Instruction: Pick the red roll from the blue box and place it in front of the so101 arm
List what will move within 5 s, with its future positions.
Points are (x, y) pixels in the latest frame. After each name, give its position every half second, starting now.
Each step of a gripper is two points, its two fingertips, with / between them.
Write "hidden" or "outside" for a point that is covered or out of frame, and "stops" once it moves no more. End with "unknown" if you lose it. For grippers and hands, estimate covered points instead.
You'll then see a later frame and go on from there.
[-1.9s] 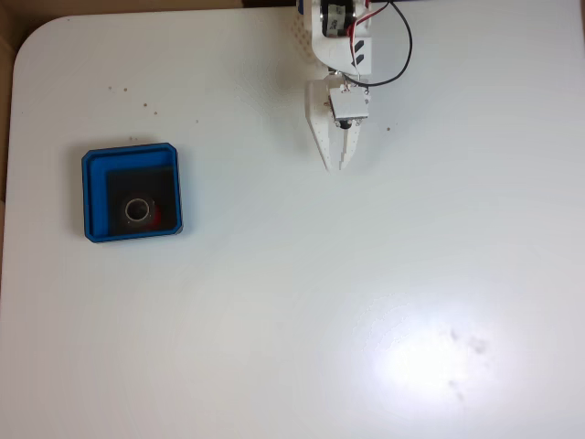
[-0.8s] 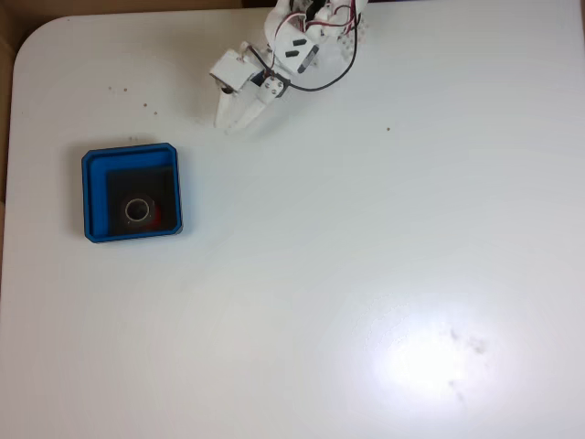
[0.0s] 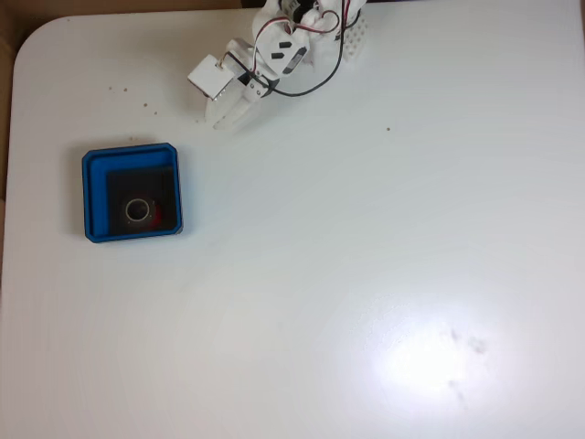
red tape roll: (141, 212) (141, 212) (141, 212) (141, 212) (141, 212) (141, 212) (141, 212) (153, 208) (149, 205) (140, 202) (137, 174)
gripper: (202, 124)/(202, 124) (162, 143)/(162, 143) (124, 180)/(124, 180) (131, 185)/(131, 185) (113, 196)/(122, 196) (123, 199)/(143, 198) (120, 205)/(139, 204) (127, 205)/(146, 204) (127, 205)/(146, 204) (128, 204)/(129, 204) (112, 177)/(113, 177)

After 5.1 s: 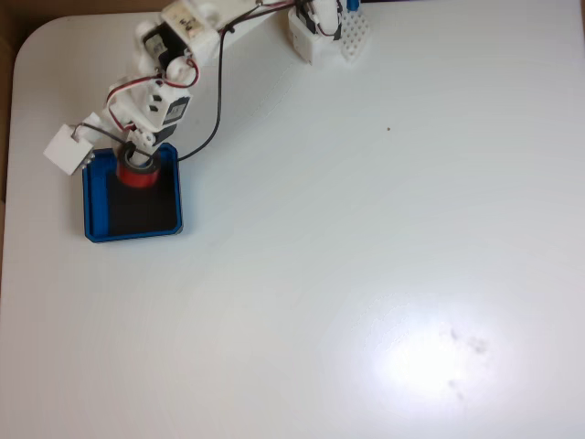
red tape roll: (138, 166) (252, 172) (332, 168) stops
gripper: (115, 167)/(116, 167) (229, 185)/(230, 185) (316, 187)/(316, 187) (319, 181)/(320, 180) (319, 178)/(320, 177) (318, 179)/(323, 173) (319, 158)/(325, 154) (319, 163)/(325, 163) (319, 171)/(324, 171) (324, 171)/(327, 171) (329, 170)/(329, 170)

